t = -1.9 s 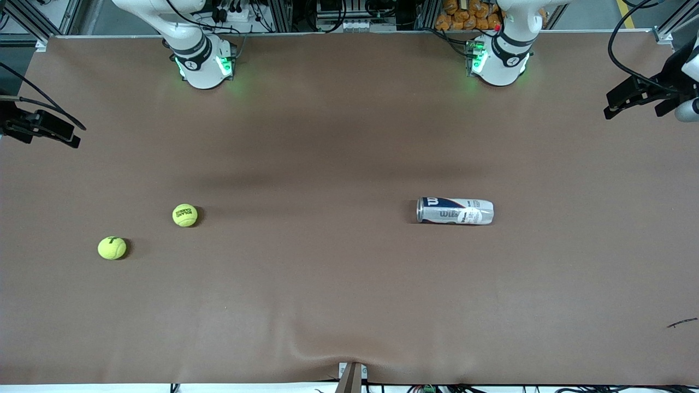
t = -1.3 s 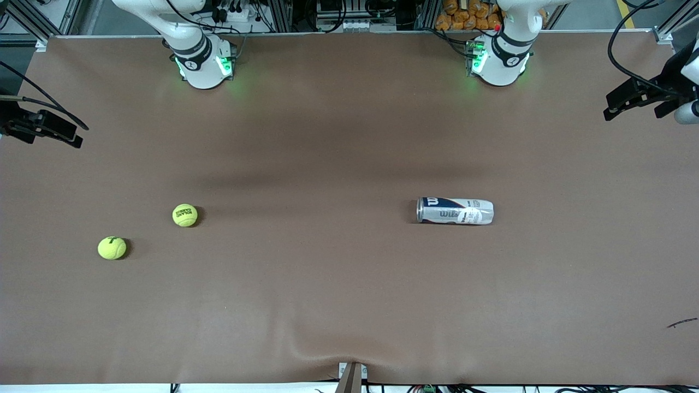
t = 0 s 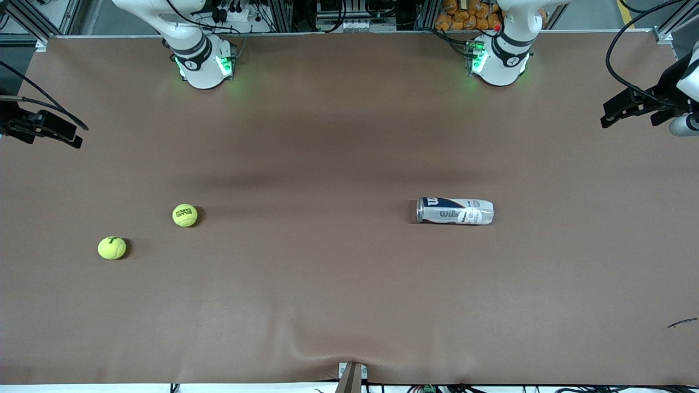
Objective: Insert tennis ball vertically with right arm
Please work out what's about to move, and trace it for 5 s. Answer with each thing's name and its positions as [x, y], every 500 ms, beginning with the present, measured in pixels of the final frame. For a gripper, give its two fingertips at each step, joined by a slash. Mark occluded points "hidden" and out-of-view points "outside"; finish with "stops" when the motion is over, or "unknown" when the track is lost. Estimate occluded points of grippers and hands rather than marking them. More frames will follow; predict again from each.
robot's left gripper: [604, 125]/[650, 122] [603, 125]/[649, 123] [600, 128]/[645, 125] [575, 152]/[618, 152] [531, 168]/[569, 172] [479, 176]/[513, 187] [460, 170]/[485, 191] [459, 172]/[475, 198] [466, 180]/[472, 208] [463, 185]/[465, 213] [464, 187]/[463, 215]
robot's right gripper: [36, 140]/[79, 144] [37, 141]/[80, 145] [37, 141]/[80, 145] [37, 141]/[81, 145] [39, 142]/[82, 146] [39, 142]/[82, 146] [40, 143]/[83, 147] [41, 144]/[84, 148] [42, 144]/[84, 148] [43, 145]/[85, 149] [58, 162]/[99, 166]

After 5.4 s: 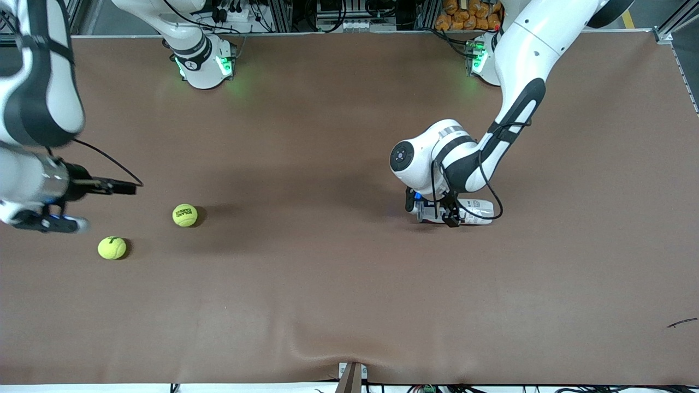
yellow tennis ball with Wilson logo: [185, 215] [185, 215] [185, 215] [185, 215] [185, 215] [185, 215] [185, 215] [184, 216] [177, 220] [167, 223] [163, 222]
white and blue tennis ball can: [454, 211] [454, 211] [454, 211] [454, 211] [454, 211] [454, 212] [454, 213] [423, 214] [374, 218] [337, 224] [318, 220]
robot's left gripper: [462, 193]/[462, 220] [459, 194]/[461, 221] [460, 194]/[463, 221] [460, 195]/[464, 222] [461, 197]/[464, 224] [459, 199]/[463, 226] [460, 204]/[463, 224] [434, 207]/[438, 229] [376, 211]/[384, 233] [336, 220]/[349, 242] [306, 217]/[319, 239]
robot's right gripper: [98, 187]/[134, 190] [133, 204]/[164, 207] [146, 212]/[176, 215] [155, 215]/[184, 218] [164, 214]/[191, 216] [166, 214]/[193, 216] [169, 213]/[195, 215] [174, 214]/[192, 215] [168, 219]/[187, 221] [158, 221]/[178, 222] [150, 220]/[171, 222]

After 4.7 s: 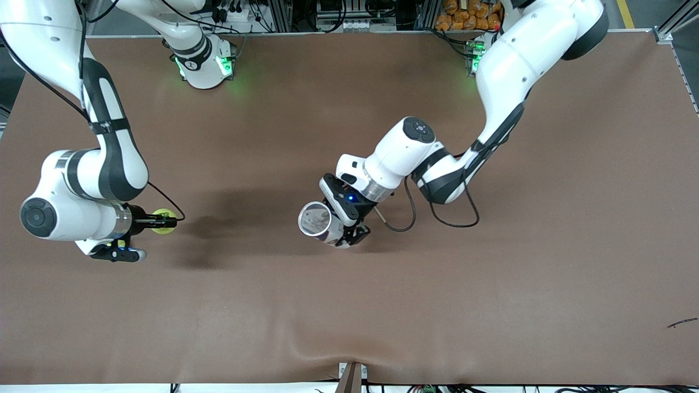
yellow tennis ball with Wilson logo: [163, 222] [164, 222] [203, 216] [260, 201] [284, 203] [309, 206] [314, 212] stops
white and blue tennis ball can: [327, 225] [311, 216] [316, 218] stops
robot's left gripper: [322, 222]/[336, 244] [302, 214]/[314, 235] [305, 215]/[317, 236] [309, 217]/[320, 238] stops
robot's right gripper: [153, 220]/[173, 222] [153, 220]/[174, 223] [192, 213]/[213, 220] [250, 196]/[270, 208] [285, 191]/[302, 208] [303, 197]/[317, 214] [303, 196]/[321, 217] [299, 195]/[319, 221] [247, 209]/[272, 231] [144, 231]/[174, 244] [101, 244]/[133, 247]

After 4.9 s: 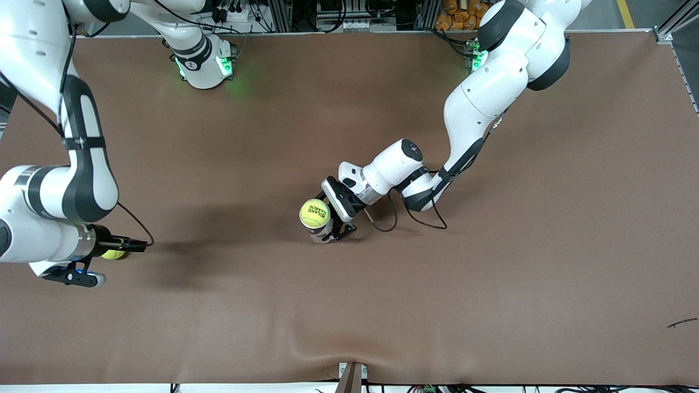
yellow tennis ball: [111, 248] [111, 248] [111, 248] [113, 248] [113, 251] [126, 254] [175, 243] [245, 223] [288, 212] [310, 208] [311, 211]
robot's right gripper: [111, 239]/[143, 245] [81, 248]/[113, 247] [95, 245]/[124, 245] [98, 243]/[127, 246] [104, 245]/[124, 247] [112, 252]/[133, 253] [172, 241]/[192, 245] [243, 212]/[263, 221] [296, 193]/[315, 206] [303, 197]/[321, 211] [304, 202]/[323, 214]

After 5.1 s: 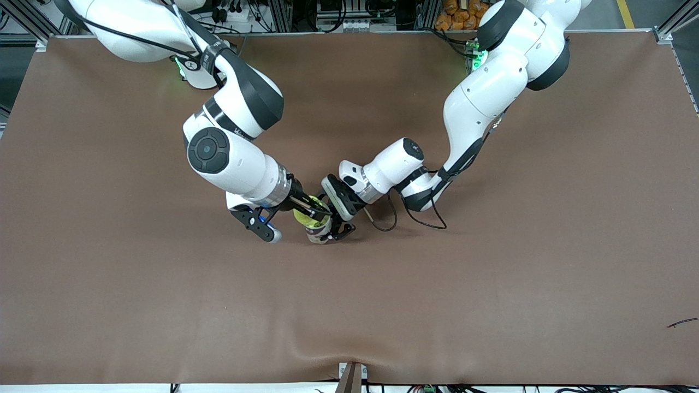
white and blue tennis ball can: [317, 222] [317, 223] [317, 221] [316, 215] [315, 210] [315, 206] [315, 206] [315, 212] stops
robot's left gripper: [307, 217]/[320, 239] [307, 217]/[320, 239] [307, 216]/[321, 240] [306, 213]/[321, 239] [309, 203]/[322, 229] [312, 201]/[326, 226] [312, 201]/[326, 226] [314, 203]/[327, 228] [316, 205]/[330, 230] [318, 206]/[332, 231] [326, 200]/[340, 224]
robot's right gripper: [303, 202]/[322, 215] [298, 199]/[324, 216] [293, 200]/[320, 218] [260, 208]/[287, 226] [218, 216]/[249, 226] [205, 209]/[238, 213] [178, 196]/[214, 196] [156, 204]/[193, 204] [187, 206]/[222, 211] [205, 199]/[236, 210] [161, 204]/[192, 214]

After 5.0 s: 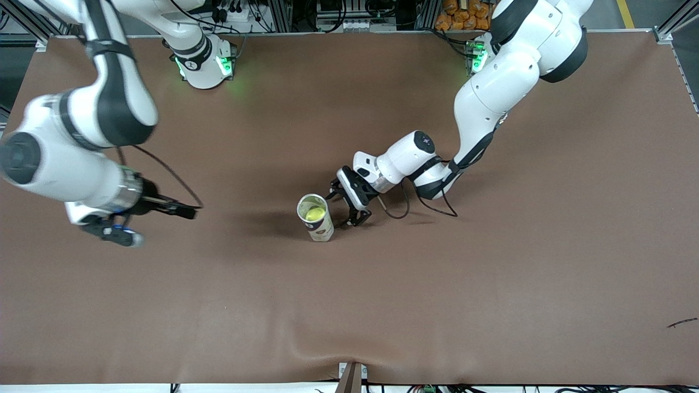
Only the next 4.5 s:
robot's left gripper: [327, 200]/[341, 224] [360, 212]/[376, 236] [388, 235]/[410, 258] [407, 267]/[434, 286] [417, 278]/[446, 293] [430, 272]/[461, 284] [469, 250]/[505, 260] [506, 211]/[550, 219] [518, 188]/[564, 195] [523, 176]/[571, 181]
robot's right gripper: [159, 204]/[191, 214] [78, 197]/[115, 196] [27, 166]/[71, 163] [16, 138]/[61, 134] [6, 136]/[54, 132] stops

